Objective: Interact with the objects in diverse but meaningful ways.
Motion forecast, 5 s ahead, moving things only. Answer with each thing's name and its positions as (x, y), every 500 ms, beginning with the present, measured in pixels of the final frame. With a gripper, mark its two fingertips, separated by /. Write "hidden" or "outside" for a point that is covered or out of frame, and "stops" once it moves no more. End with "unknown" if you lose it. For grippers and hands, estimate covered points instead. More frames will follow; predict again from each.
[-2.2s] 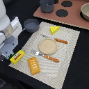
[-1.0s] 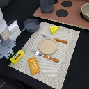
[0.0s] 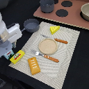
light blue toy milk carton: (8, 53) (8, 53) (8, 53) (8, 53) (8, 53) (8, 53) (7, 51) (6, 48) (9, 42) (19, 36) (28, 32)
gripper: (0, 55)/(13, 46) (1, 55)/(13, 47) (1, 56)/(13, 47) (0, 56)/(12, 47) outside/(12, 47) outside/(11, 47) (1, 54)/(9, 48) (1, 50)/(7, 44) (4, 42)/(9, 36) (18, 35)/(21, 30) (27, 30)/(29, 25)

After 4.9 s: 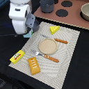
light blue toy milk carton: (28, 32) (30, 32) (32, 32) (32, 34) (33, 35) (33, 36) stops
gripper: (26, 31)/(28, 25) (30, 31)/(31, 26) (30, 32)/(32, 26) (31, 33)/(32, 28) (31, 35)/(32, 29) (30, 37)/(33, 28) (34, 31)/(36, 22) (39, 14)/(41, 6) (45, 2)/outside outside outside

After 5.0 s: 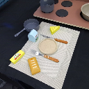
gripper: outside outside outside outside outside outside outside (39, 1)/outside (38, 1)/outside (38, 3)/(47, 1) (38, 6)/(47, 3)

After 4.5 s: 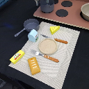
gray two-handled pot: (47, 6) (47, 6) (47, 6) (47, 6) (47, 6) (47, 6) (49, 5) (50, 5) (54, 2) (58, 3) (62, 7)
gripper: (38, 3)/(47, 1) (38, 6)/(47, 3) (38, 7)/(47, 5) (38, 8)/(47, 6) (38, 8)/(47, 6) (41, 7)/(44, 6) (42, 7)/(43, 7) (44, 3)/(45, 3) outside (51, 1)/(52, 1) (55, 4)/(56, 4)

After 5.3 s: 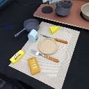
gripper: (57, 6)/(58, 5) (58, 7)/(59, 7) (56, 9)/(59, 8) (54, 9)/(62, 6) (54, 3)/(64, 1) outside outside (56, 5)/(69, 3) (54, 12)/(64, 8) (54, 19)/(59, 12) (54, 24)/(55, 17)

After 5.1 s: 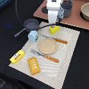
yellow cheese wedge: (54, 29) (54, 29) (54, 29) (54, 29) (54, 29) (54, 29) (54, 29) (54, 30) (54, 30) (55, 28) (60, 22)
gripper: (53, 24)/(55, 17) (52, 27)/(54, 19) (53, 30)/(52, 22) (54, 29)/(52, 22) (55, 31)/(53, 23) (56, 33)/(54, 25) (56, 33)/(54, 26) (56, 33)/(54, 26) (56, 32)/(55, 27) (56, 31)/(55, 28) (63, 22)/(62, 19)

